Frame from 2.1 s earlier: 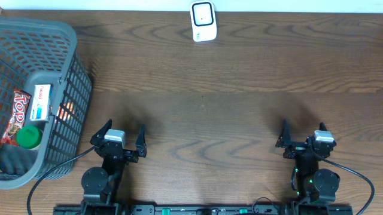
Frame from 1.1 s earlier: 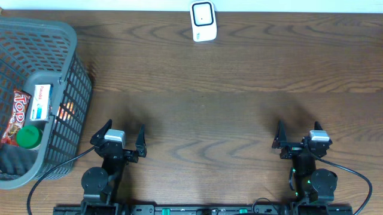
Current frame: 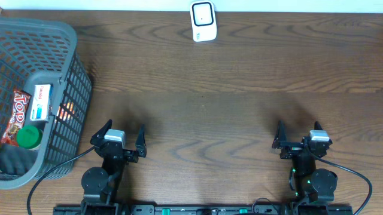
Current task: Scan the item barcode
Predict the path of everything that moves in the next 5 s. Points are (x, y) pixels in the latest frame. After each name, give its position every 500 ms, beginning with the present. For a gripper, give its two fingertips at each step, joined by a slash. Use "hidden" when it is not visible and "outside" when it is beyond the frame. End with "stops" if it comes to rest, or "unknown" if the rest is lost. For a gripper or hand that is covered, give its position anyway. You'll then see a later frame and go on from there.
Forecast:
robot's left gripper: (116, 122)/(147, 129) (116, 122)/(147, 129) (118, 122)/(149, 130) (131, 113)/(160, 128) (136, 85)/(165, 101) (57, 52)/(101, 54) outside (5, 149)/(11, 116) (17, 155)/(23, 124) (16, 153)/(22, 123) (32, 158)/(38, 131)

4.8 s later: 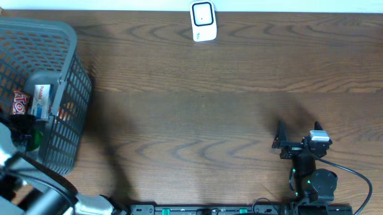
small jar with green lid: (29, 138) hidden (16, 118) (71, 61) (142, 64) (188, 94) (200, 105) stops
robot's left gripper: (23, 155)/(29, 126) (34, 155)/(38, 135) (10, 127)/(12, 106) (17, 58)/(22, 40) (150, 68)/(167, 57) (188, 92)/(207, 92) (196, 107)/(222, 111) (70, 28)/(106, 10) (24, 107)/(38, 75) (59, 127)/(66, 100) (65, 118)/(69, 103)

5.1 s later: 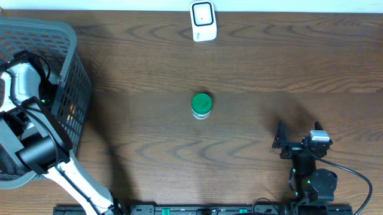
small jar with green lid: (202, 106) (202, 106) (202, 106) (202, 106) (202, 106) (202, 106) (202, 106) (202, 106) (202, 106) (202, 106) (212, 106)
small orange packet: (66, 111) (30, 94) hidden hidden hidden (161, 85) (161, 83) (161, 86) (160, 91) (172, 103) (177, 111)
robot's left gripper: (66, 118)/(69, 103) (20, 102)/(23, 82) (60, 63)/(72, 45) (151, 85)/(168, 79) (163, 96)/(179, 93) (158, 83)/(183, 77) (151, 76)/(176, 67) (153, 77)/(177, 67) (159, 80)/(170, 74) (167, 102)/(180, 98) (169, 109)/(193, 103)

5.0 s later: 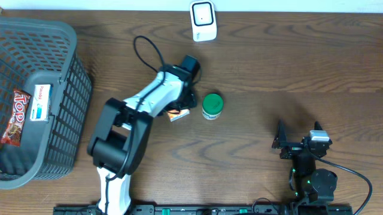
white and blue Panadol box: (41, 103) hidden (41, 103) (41, 103) (41, 103) (42, 102) (43, 101) (44, 99) (35, 94) (25, 79) (55, 57)
robot's left gripper: (169, 109)/(193, 103) (85, 48)/(116, 28) outside/(9, 60) (19, 99)/(50, 87) (28, 102)/(58, 95) (34, 99)/(58, 92) (39, 98)/(63, 89) (45, 96)/(62, 90) (48, 103)/(61, 98) (11, 73)/(29, 67) (45, 53)/(62, 51)

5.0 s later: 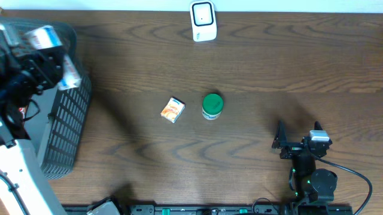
small jar with green lid: (212, 106) (212, 106) (212, 106) (212, 106) (215, 107) (220, 108) (224, 109) (227, 110) stops
small orange packet: (173, 110) (173, 110) (173, 110) (173, 110) (196, 115) (198, 116) (200, 116) stops
white and blue Panadol box: (55, 57) (142, 70) (150, 94) (154, 104) (177, 109) (174, 107) (170, 106) stops
robot's left gripper: (45, 53)/(62, 51) (142, 62)/(155, 64) (151, 88)/(164, 89) (155, 98)/(167, 98) (177, 102)/(195, 106) (135, 76)/(165, 76) outside/(28, 54) (2, 110)/(35, 96) (3, 107)/(36, 101) (7, 113)/(39, 107) (11, 119)/(18, 117)

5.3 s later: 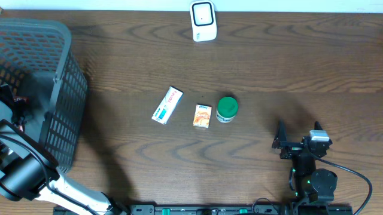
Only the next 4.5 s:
red TOP chocolate bar: (16, 121) (6, 82) (62, 72) (163, 79) (179, 100) (186, 108) (190, 113) stops
robot's left gripper: (14, 117)/(16, 116) outside (75, 45)/(77, 46) (170, 79)/(171, 80) (192, 102)/(194, 102) (191, 109)/(204, 108) (172, 80)/(197, 77) (74, 72)/(105, 59) (22, 66)/(67, 55) (35, 120)/(76, 109)
robot's right gripper: (280, 121)/(313, 121) (280, 120)/(313, 121) (280, 120)/(313, 121) (280, 120)/(313, 121) (280, 120)/(313, 122) (280, 120)/(313, 122) (280, 120)/(313, 121) (280, 120)/(313, 120) (273, 122)/(306, 117) (267, 89)/(297, 90)

